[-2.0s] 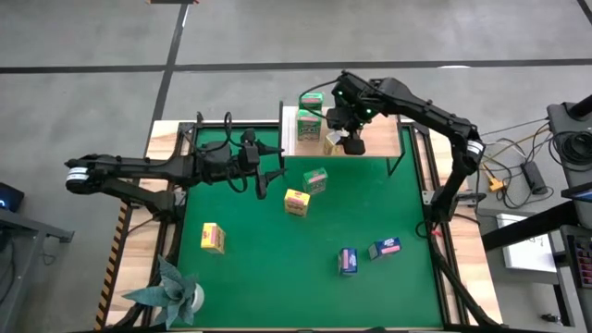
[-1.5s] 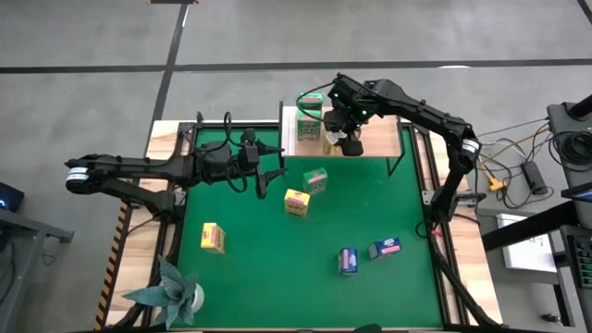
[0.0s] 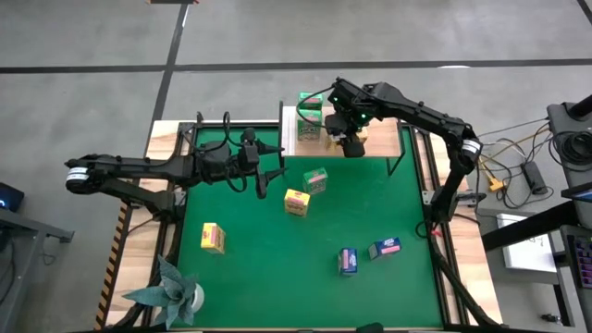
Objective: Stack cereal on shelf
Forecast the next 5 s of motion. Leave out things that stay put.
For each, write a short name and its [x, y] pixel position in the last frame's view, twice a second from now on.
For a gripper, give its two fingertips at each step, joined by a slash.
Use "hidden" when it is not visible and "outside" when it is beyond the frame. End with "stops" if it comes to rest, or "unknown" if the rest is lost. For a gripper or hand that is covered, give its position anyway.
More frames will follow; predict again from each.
yellow cereal box: [346, 138] [340, 153] [329, 158] [318, 164] [314, 170] [313, 168] [313, 166] [312, 170] stops
robot's left gripper: [285, 150]/[289, 167] [283, 154]/[287, 171] [285, 155]/[289, 172] [290, 156]/[294, 172] [293, 162]/[295, 180] [298, 163]/[300, 181] [299, 160]/[302, 177] [298, 156]/[302, 177] [307, 161]/[310, 181] stops
robot's right gripper: [337, 143]/[335, 133] [337, 155]/[333, 146] [326, 164]/[322, 154] [320, 163]/[318, 152] [316, 170]/[314, 159] [315, 167]/[313, 155] [313, 170]/[312, 158] [313, 174]/[312, 162] stops

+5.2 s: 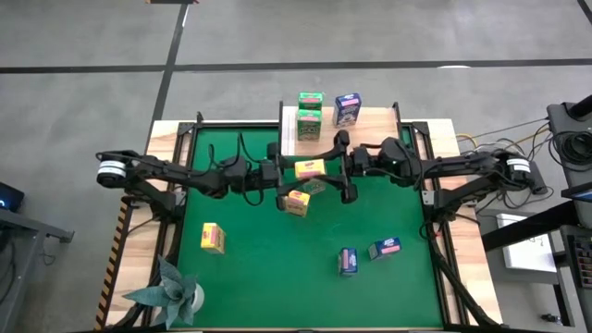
yellow cereal box: [311, 172] [302, 175] [303, 173] [303, 172] [302, 171] [302, 170] [304, 167] [332, 145] [367, 118] [373, 112] [375, 112]
robot's left gripper: [307, 166]/[309, 178] [295, 169]/[297, 182] [296, 169]/[297, 182] [296, 167]/[297, 179] [295, 165]/[297, 177] [295, 164]/[298, 177] [295, 162]/[298, 176] [289, 157]/[293, 175] [276, 153]/[280, 172] stops
robot's right gripper: [315, 173]/[313, 157] [312, 169]/[312, 154] [306, 171]/[305, 157] [306, 174]/[304, 159] [304, 172]/[303, 158] [305, 170]/[304, 159] [307, 166]/[306, 157] [336, 145]/[335, 137] [368, 115]/[370, 108] [375, 107]/[377, 101] [374, 105]/[378, 97]

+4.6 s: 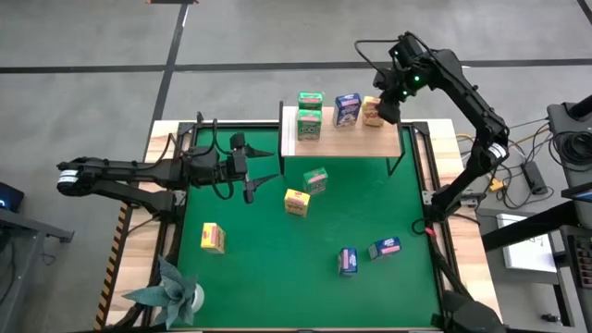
robot's right gripper: [375, 107]/[377, 101] [374, 105]/[378, 96] [375, 101]/[379, 92] [369, 125]/[371, 120] [383, 127]/[383, 126] [384, 116]/[384, 115] [382, 113]/[382, 113] [383, 113]/[383, 113] [349, 131]/[349, 131] [322, 140]/[322, 140] [328, 133]/[328, 133]

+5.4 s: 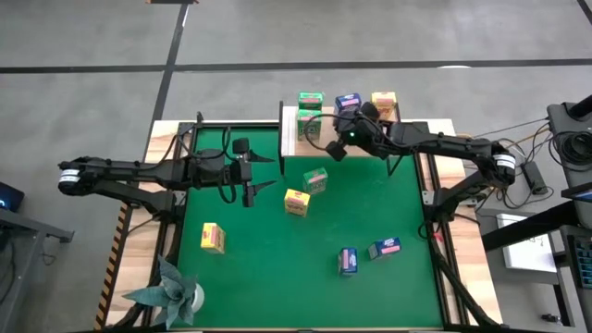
robot's left gripper: [275, 162]/[277, 180] [275, 161]/[277, 179] [275, 161]/[277, 179] [275, 161]/[277, 179] [275, 161]/[277, 179] [275, 161]/[277, 179] [275, 161]/[277, 179] [275, 161]/[277, 179] [275, 161]/[277, 179] [274, 162]/[276, 180] [283, 186]/[283, 202]
robot's right gripper: [338, 124]/[338, 124] [339, 118]/[339, 118] [337, 114]/[337, 114] [339, 118]/[339, 118] [346, 119]/[346, 118] [343, 120]/[343, 120] [342, 120]/[342, 120] [345, 122]/[345, 122] [343, 123]/[343, 123] [340, 138]/[340, 138] [327, 163]/[327, 163]

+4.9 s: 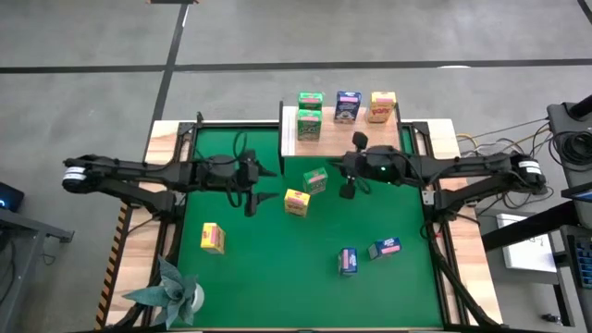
yellow cereal box: [296, 203] [296, 203] [296, 203] [296, 203] [296, 203] [296, 203] [296, 203] [296, 203] [297, 202] [299, 202] [339, 161]
robot's left gripper: [279, 178]/[280, 194] [298, 193]/[297, 209] [298, 193]/[298, 209] [296, 193]/[294, 209] [289, 186]/[287, 203] [281, 174]/[281, 192] stops
robot's right gripper: [326, 160]/[326, 160] [334, 169]/[334, 169] [337, 174]/[337, 174] [336, 174]/[336, 174] [315, 179]/[315, 178] [308, 194]/[308, 194] [296, 200]/[297, 195] [299, 205]/[301, 190] [300, 204]/[301, 194] [302, 203]/[303, 194] [343, 163]/[345, 154]

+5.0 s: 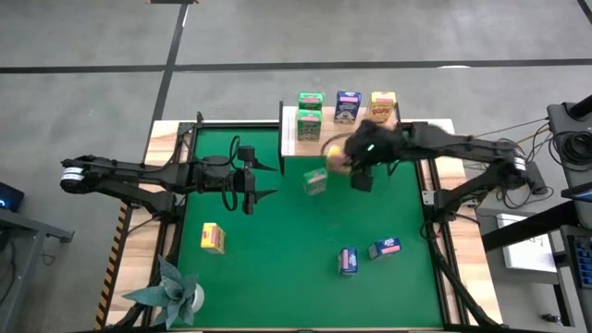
yellow cereal box: [339, 161] [369, 129] [369, 129] [371, 127] [370, 129] [376, 129] [377, 128] [378, 126] [381, 124] stops
robot's right gripper: [343, 163]/[345, 154] [370, 132]/[375, 124] [369, 129]/[377, 117] [366, 116]/[375, 106] [369, 120]/[369, 120] [376, 124]/[377, 124] [377, 133]/[377, 133] [386, 124]/[386, 124] [388, 129]/[388, 129] [385, 136]/[385, 135] [379, 136]/[380, 136]

